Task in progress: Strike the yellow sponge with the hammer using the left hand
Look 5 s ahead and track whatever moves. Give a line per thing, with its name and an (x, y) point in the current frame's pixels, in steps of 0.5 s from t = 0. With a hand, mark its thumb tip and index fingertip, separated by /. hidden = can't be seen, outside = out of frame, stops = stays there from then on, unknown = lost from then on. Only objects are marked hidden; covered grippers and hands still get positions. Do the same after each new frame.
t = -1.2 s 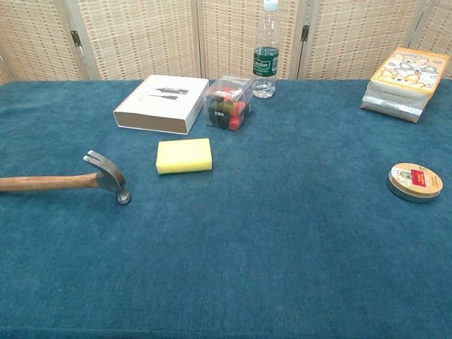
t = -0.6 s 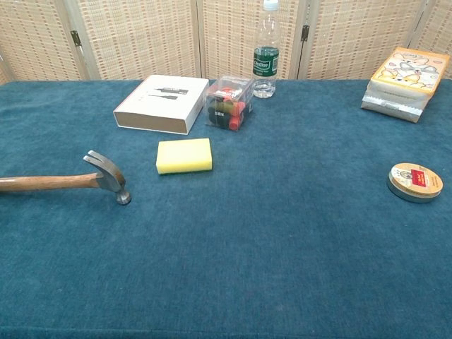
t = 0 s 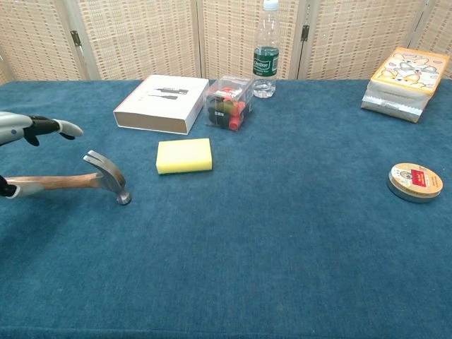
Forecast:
claw hammer with wooden handle: (68, 181) (68, 181) (68, 181) (68, 181) (67, 182) (68, 179) (72, 150) (88, 117) (100, 125) (104, 136) (108, 134)
left robot hand: (43, 186)/(82, 133) (64, 206)/(103, 163) (66, 194)/(97, 171) (66, 190)/(88, 176) (66, 190)/(81, 179) (65, 185)/(77, 177) (68, 156)/(81, 155) (92, 124)/(104, 125) (117, 132)/(128, 133) (125, 142)/(135, 144) (124, 138)/(135, 141)

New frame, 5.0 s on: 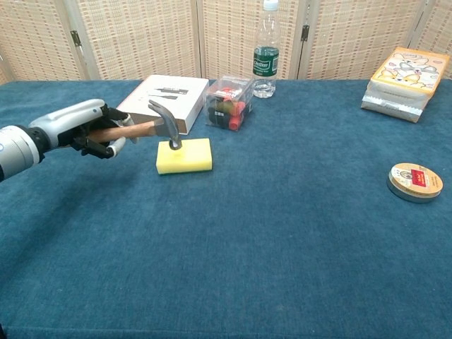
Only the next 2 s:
claw hammer with wooden handle: (108, 134) (96, 131) (77, 141) (69, 181) (68, 184)
left robot hand: (124, 138)/(135, 141) (109, 139)/(116, 145) (75, 149)/(85, 157) (43, 181)/(58, 165) (6, 170)/(29, 105)

